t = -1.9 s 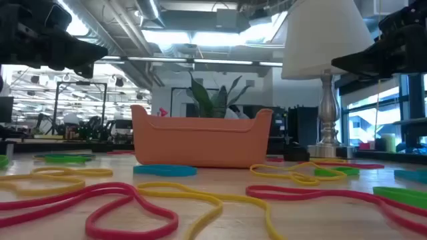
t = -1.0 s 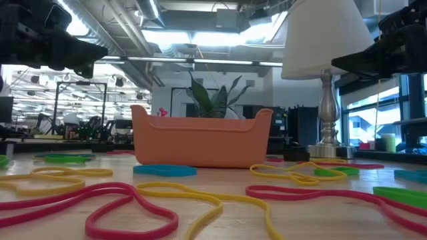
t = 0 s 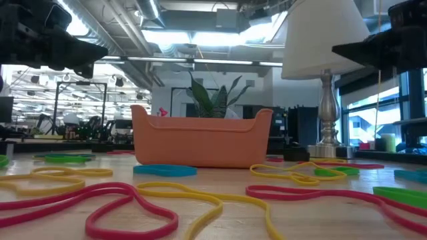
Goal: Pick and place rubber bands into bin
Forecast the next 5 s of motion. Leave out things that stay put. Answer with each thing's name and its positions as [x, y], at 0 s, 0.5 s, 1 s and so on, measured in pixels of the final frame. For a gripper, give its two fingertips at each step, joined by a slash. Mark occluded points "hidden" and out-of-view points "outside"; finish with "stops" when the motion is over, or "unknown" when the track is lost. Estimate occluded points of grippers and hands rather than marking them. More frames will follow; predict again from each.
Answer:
black band: [296, 154] [296, 154] [296, 154] [296, 154] [296, 154] [296, 154] [296, 154] [297, 154] [279, 110] [241, 96] [199, 121]
robot's right gripper: [333, 48]/[332, 48] [333, 46]/[332, 46] [335, 40]/[334, 40] [326, 21]/[326, 21] [290, 22]/[290, 22] [288, 96]/[289, 96] [293, 138]/[296, 138] [296, 164]/[297, 161] [291, 117]/[292, 117] [213, 63]/[213, 63] [198, 126]/[198, 126]

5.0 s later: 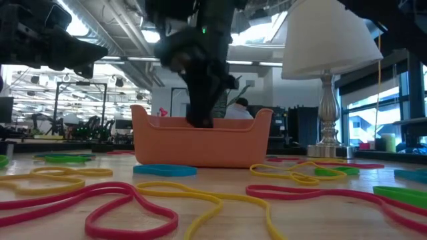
yellow rubber band: [61, 158] [61, 158] [61, 158] [61, 158] [61, 158] [61, 158] [61, 158] [61, 158] [64, 155] [78, 139] [97, 116]
teal rubber band: [65, 156] [65, 156] [65, 156] [65, 156] [65, 156] [65, 156] [65, 156] [65, 156] [66, 155] [71, 151] [73, 149]
robot's left gripper: [106, 53]/[106, 53] [106, 53]/[106, 53] [106, 52]/[106, 52] [109, 52]/[109, 52] [115, 67]/[115, 67] [116, 95]/[116, 95] [73, 123]/[75, 124] [57, 137]/[62, 141] [52, 157]/[57, 160] [56, 145]/[56, 145] [117, 83]/[117, 83]
robot's right gripper: [198, 126]/[198, 126] [196, 124]/[206, 126] [203, 109]/[209, 110] [245, 69]/[246, 70] [341, 66]/[341, 66] [360, 87]/[359, 88] [357, 82]/[356, 83] [353, 75]/[352, 76] [351, 72]/[350, 73] stops

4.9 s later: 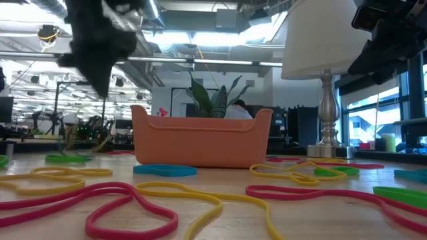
yellow rubber band: [89, 127] [131, 73] [174, 69] [211, 125] hidden hidden hidden hidden hidden hidden hidden
teal rubber band: [75, 148] [66, 154] [61, 157] stops
robot's left gripper: [106, 96]/[106, 96] [160, 33]/[160, 33] [198, 63]/[198, 63] [207, 130]/[208, 129] [202, 99]/[208, 95] [158, 71]/[158, 71] [100, 60]/[100, 60] [85, 49]/[85, 49] [81, 52]/[81, 51] stops
robot's right gripper: [351, 71]/[350, 72] [351, 71]/[350, 72] [351, 71]/[350, 73] [351, 72]/[350, 73] [349, 68]/[348, 70] [328, 39]/[328, 40] [323, 48]/[323, 48] outside outside outside outside

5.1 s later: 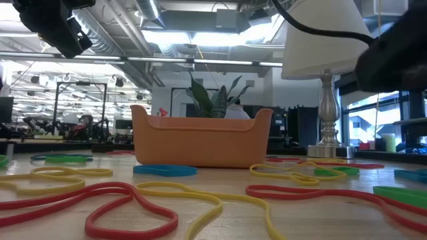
green rubber band: hidden hidden hidden [262, 70] [211, 93] hidden hidden hidden hidden hidden hidden
robot's left gripper: [79, 54]/[79, 54] [79, 54]/[79, 53] [81, 53]/[81, 53] [81, 53]/[81, 53] [81, 53]/[81, 53] [86, 55]/[86, 55] [86, 55]/[86, 55] [102, 42]/[102, 41] [131, 43]/[131, 43] [97, 67]/[97, 67] [1, 103]/[10, 103]
robot's right gripper: outside outside outside [236, 51]/[236, 51] [219, 114]/[219, 114] [225, 130]/[230, 131] [220, 113]/[229, 116] [254, 52]/[254, 53] [342, 50]/[342, 52] [369, 72]/[368, 73] [377, 84]/[376, 85]

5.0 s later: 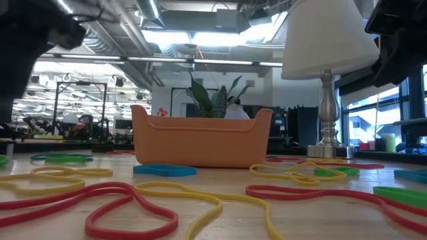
robot's left gripper: [1, 103]/[10, 103] outside outside outside outside [155, 65]/[155, 65] [184, 127]/[185, 127] [177, 120]/[183, 120] [170, 64]/[170, 64] [126, 72]/[126, 72] [106, 65]/[106, 65]
robot's right gripper: [377, 84]/[376, 85] [377, 83]/[376, 85] [376, 82]/[375, 83] [374, 78]/[373, 80] [373, 77]/[372, 79] [372, 75]/[370, 77] [369, 70]/[368, 72] [369, 69]/[367, 71] [356, 71]/[356, 72] [325, 108]/[325, 108] [332, 147]/[338, 146]

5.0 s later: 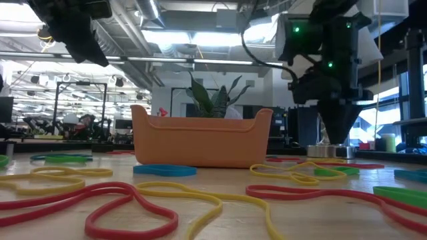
red rubber band: [348, 165] [348, 165] [349, 165] [351, 165] [353, 166] [353, 166] [336, 138] [274, 99] [216, 77] [215, 127] hidden
robot's right gripper: [332, 147]/[338, 146] [337, 170]/[340, 167] [344, 173]/[344, 173] [349, 129]/[349, 129] [351, 149]/[352, 150] [352, 177]/[353, 175] [347, 138]/[347, 138] [274, 45]/[274, 45] [202, 63]/[202, 63] [216, 122]/[218, 122] [216, 114]/[223, 116]

